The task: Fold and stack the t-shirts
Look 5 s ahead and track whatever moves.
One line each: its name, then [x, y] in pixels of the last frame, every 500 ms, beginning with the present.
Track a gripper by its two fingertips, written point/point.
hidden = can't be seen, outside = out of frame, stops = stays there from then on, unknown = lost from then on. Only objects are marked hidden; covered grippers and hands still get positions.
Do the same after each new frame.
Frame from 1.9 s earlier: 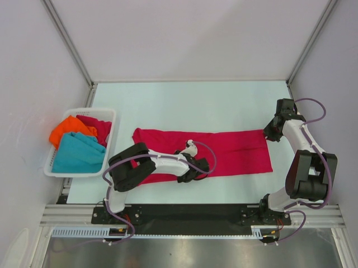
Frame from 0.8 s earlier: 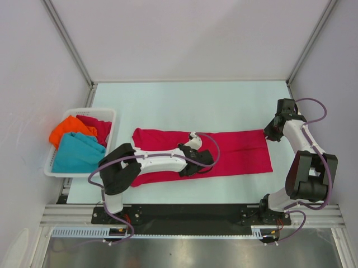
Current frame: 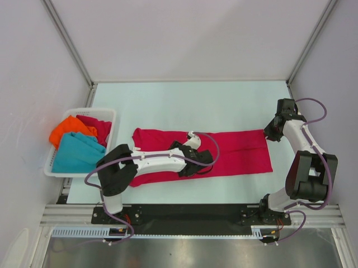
crimson t-shirt: [199, 155] [199, 155] [199, 155] [199, 155] [198, 155] [194, 153] [191, 152] stops
robot's left gripper: [163, 154]/[173, 159] [151, 161]/[160, 160] [152, 171]/[161, 168] [150, 173]/[157, 167] [147, 167]/[152, 160] [138, 158]/[145, 152] [136, 157]/[143, 150] [151, 162]/[160, 159] [142, 156]/[153, 153] [127, 152]/[138, 147] [120, 160]/[131, 155]
robot's right gripper: [266, 137]/[267, 138] [245, 119]/[246, 120] [225, 119]/[226, 120] [228, 117]/[229, 117] [228, 116]/[229, 116] [229, 116]/[231, 116] [228, 114]/[229, 114] [223, 115]/[224, 115] [219, 117]/[221, 117] [181, 129]/[184, 129] [152, 143]/[155, 143]

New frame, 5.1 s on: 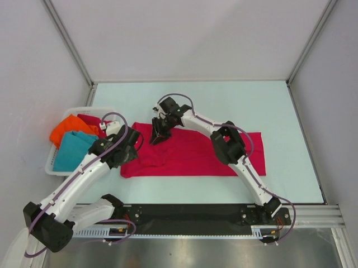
crimson t-shirt: [191, 152] [191, 152] [191, 151] [191, 151] [191, 151] [204, 137] [222, 129] stops
robot's left gripper: [120, 160]/[131, 155] [118, 159]/[130, 153] [121, 159]/[132, 154] [123, 160]/[135, 155] [123, 160]/[135, 155] [123, 159]/[134, 155] [122, 159]/[134, 154] [143, 159]/[156, 156] [180, 152]/[192, 152] [224, 168]/[232, 173] [226, 172]/[235, 178]
robot's right gripper: [151, 144]/[154, 144] [174, 121]/[177, 122] [185, 115]/[187, 115] [170, 130]/[173, 131] [171, 132]/[171, 132] [192, 114]/[192, 114] [227, 101]/[227, 101] [219, 98]/[221, 99] [247, 85]/[249, 86] [253, 95]/[255, 96] [262, 90]/[265, 91]

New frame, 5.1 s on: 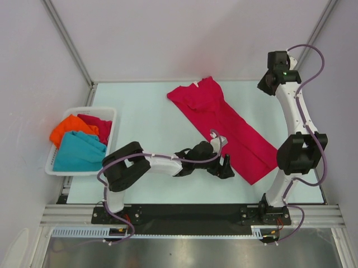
crimson t-shirt: [225, 128] [225, 128] [225, 128] [225, 128] [225, 128] [220, 131] [212, 136] [203, 141] [201, 143] stops
robot's left gripper: [223, 169]/[234, 175] [217, 160]/[230, 165] [228, 166]/[240, 171] [235, 170]/[245, 173] [232, 163]/[239, 164] [234, 165]/[234, 165] [208, 167]/[208, 167] [182, 169]/[182, 169] [176, 177]/[180, 175] [171, 185]/[182, 184] [167, 186]/[177, 184]
robot's right gripper: [263, 89]/[265, 91] [261, 88]/[264, 90] [259, 89]/[262, 91] [262, 83]/[264, 84] [263, 84]/[265, 85] [264, 85]/[266, 86] [263, 89]/[265, 90] [259, 92]/[261, 93] [255, 100]/[257, 102] [233, 149]/[237, 152] [226, 171]/[230, 173]

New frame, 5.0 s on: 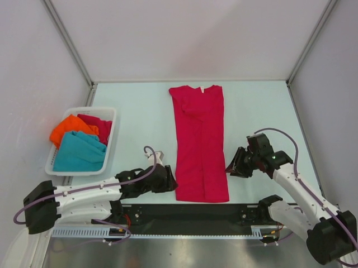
crimson t-shirt: [200, 143] [200, 143] [200, 143] [200, 143] [200, 143] [200, 143] [198, 144] [196, 145] [195, 138] [195, 131] [195, 129]
robot's left gripper: [167, 186]/[177, 184] [178, 187]/[187, 186] [178, 187]/[187, 187] [176, 188]/[186, 187] [177, 188]/[186, 188] [181, 188]/[181, 188] [180, 185]/[180, 185] [174, 186]/[174, 186] [170, 169]/[170, 169] [178, 149]/[178, 149] [178, 142]/[178, 142]
robot's right gripper: [226, 171]/[230, 173] [226, 185]/[230, 187] [226, 190]/[230, 193] [225, 196]/[230, 199] [221, 196]/[225, 198] [224, 196]/[224, 196] [217, 188]/[217, 188] [215, 185]/[215, 185] [215, 165]/[215, 165] [212, 128]/[212, 128] [214, 130]/[214, 130]

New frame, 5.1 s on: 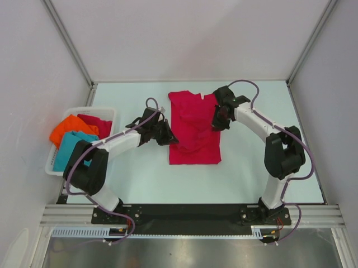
crimson t-shirt: [195, 129] [196, 126] [196, 121] [196, 119] [196, 118] [196, 118] [196, 118] [196, 118] [196, 118] [196, 121] [197, 129]
robot's left gripper: [178, 142]/[178, 142] [175, 138]/[175, 138] [174, 128]/[174, 128] [176, 116]/[176, 116] [173, 120]/[176, 118] [172, 127]/[175, 124] [170, 130]/[173, 128] [169, 138]/[172, 136] [172, 139]/[175, 137] [179, 149]/[181, 148] [176, 150]/[176, 150]
robot's right gripper: [214, 130]/[214, 130] [216, 125]/[216, 125] [216, 121]/[216, 121] [217, 106]/[217, 106] [215, 110]/[216, 111] [216, 109]/[218, 110] [224, 119]/[226, 121] [221, 134]/[224, 135] [220, 141]/[223, 142] [219, 146]/[219, 146] [216, 158]/[216, 158]

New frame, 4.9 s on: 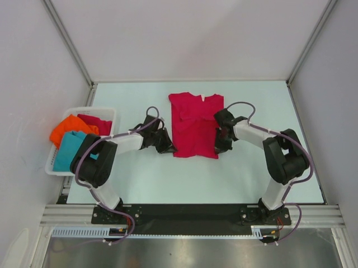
crimson t-shirt: [196, 125] [200, 139] stops
robot's left gripper: [177, 151]/[177, 151] [171, 160]/[171, 160] [170, 152]/[173, 150] [175, 150]/[178, 149] [179, 148]/[182, 147] [183, 145]/[185, 144] [184, 141]/[186, 140] [185, 138]/[188, 137] [185, 132]/[187, 131] [184, 125]/[186, 124] [183, 125]/[185, 124]
robot's right gripper: [217, 153]/[217, 153] [219, 168]/[219, 168] [215, 155]/[219, 155] [214, 154]/[217, 155] [212, 146]/[215, 147] [211, 140]/[214, 140] [211, 132]/[213, 132] [211, 126]/[214, 127] [210, 122]/[213, 122] [214, 117]/[216, 117] [222, 121]/[226, 122]

